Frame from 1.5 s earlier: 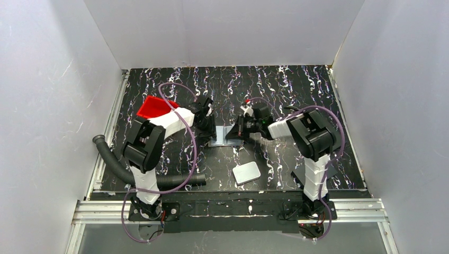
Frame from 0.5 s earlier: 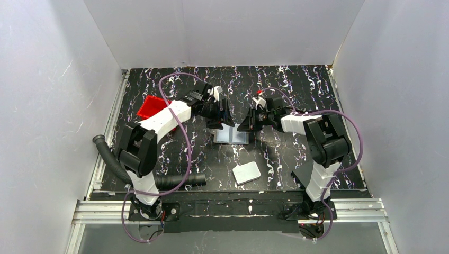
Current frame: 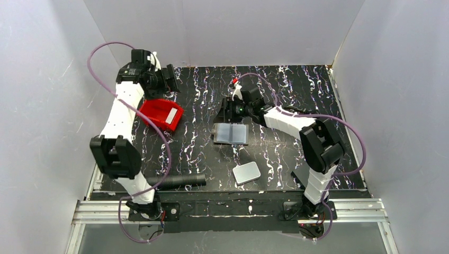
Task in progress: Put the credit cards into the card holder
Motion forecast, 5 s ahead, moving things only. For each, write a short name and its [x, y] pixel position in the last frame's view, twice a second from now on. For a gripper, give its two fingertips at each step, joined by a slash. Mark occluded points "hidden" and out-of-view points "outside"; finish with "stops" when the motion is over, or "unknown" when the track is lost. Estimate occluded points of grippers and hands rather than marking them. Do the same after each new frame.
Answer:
robot's left gripper: [162, 98]/[180, 91] [162, 113]/[180, 109] [167, 115]/[183, 110] [170, 117]/[185, 112] [173, 114]/[183, 110] [168, 115]/[184, 110] [168, 119]/[183, 112] [173, 117]/[181, 113] [174, 114]/[177, 113] [166, 116]/[181, 110] [173, 119]/[184, 114]
robot's right gripper: [215, 120]/[222, 120] [230, 116]/[237, 117] stops

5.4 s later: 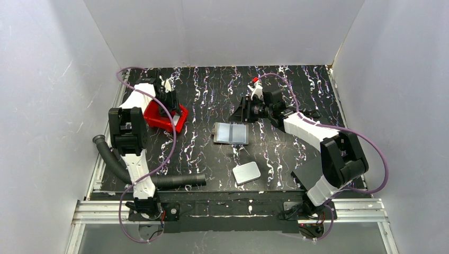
black credit card: [175, 118] [173, 115] [170, 113] [167, 111] [163, 109] [163, 105] [163, 93] [172, 88] [186, 90] [221, 103] [241, 131]
robot's left gripper: [174, 118]/[181, 115] [175, 115]/[178, 114] [175, 115]/[175, 115] [169, 112]/[169, 112] [163, 109]/[163, 109] [160, 99]/[160, 99] [168, 87]/[168, 87] [179, 86]/[179, 86] [186, 91]/[186, 91] [205, 121]/[214, 117] [220, 138]/[223, 138]
robot's right gripper: [229, 119]/[234, 119] [229, 119]/[234, 119] [229, 118]/[234, 119] [229, 118]/[234, 118] [228, 118]/[233, 119] [222, 121]/[228, 121] [197, 107]/[204, 111] [193, 91]/[192, 96] [194, 91]/[194, 91] [235, 113]/[235, 113] [243, 135]/[243, 135]

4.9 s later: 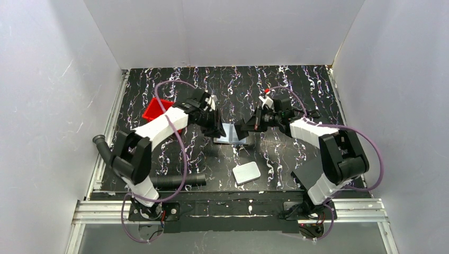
black credit card: [241, 130] [239, 137] [237, 136] [235, 133] [234, 132] [234, 131] [233, 131] [233, 131] [233, 132] [230, 132] [224, 132]
robot's right gripper: [241, 128]/[241, 128] [240, 137]/[240, 137] [237, 134]/[237, 134] [234, 131]/[234, 131] [236, 131]/[236, 131] [236, 133]/[236, 133] [233, 130]/[233, 130] [233, 130]/[233, 130] [231, 128]/[234, 130] [232, 128]/[238, 129] [224, 132]/[229, 133]

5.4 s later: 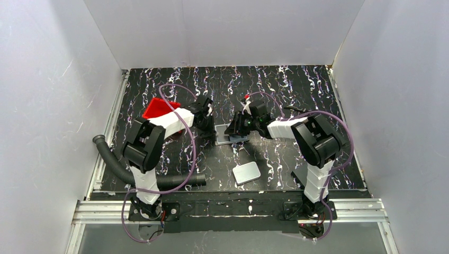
open grey-blue card holder: [232, 134] [237, 133] [241, 132] stops
black credit card: [222, 133] [228, 133] stops
robot's left gripper: [214, 139]/[215, 139] [212, 141]/[214, 141] [209, 130]/[213, 130] [184, 119]/[199, 115] [167, 118]/[185, 114] [169, 115]/[187, 113] [174, 118]/[190, 116] [179, 115]/[187, 113] [178, 115]/[186, 114] [169, 116]/[186, 113] [175, 117]/[188, 114]
robot's right gripper: [225, 132]/[229, 133] [227, 131]/[234, 131] [234, 129]/[245, 129] [251, 120]/[262, 121] [247, 125]/[257, 128] [248, 118]/[258, 121] [247, 114]/[257, 117] [234, 117]/[243, 118] stops

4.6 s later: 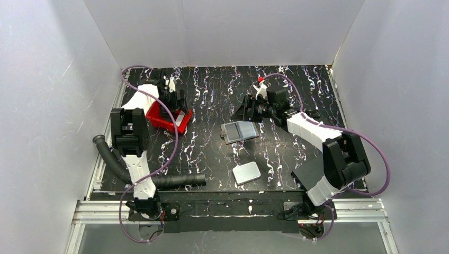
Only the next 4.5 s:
robot's left gripper: [174, 118]/[188, 114] [179, 116]/[185, 115] [181, 115]/[183, 115] [181, 114]/[181, 114] [176, 112]/[181, 111] [178, 117]/[187, 115] [182, 117]/[185, 116] [181, 116]/[184, 115] [183, 117]/[187, 116] [188, 118]/[193, 117]

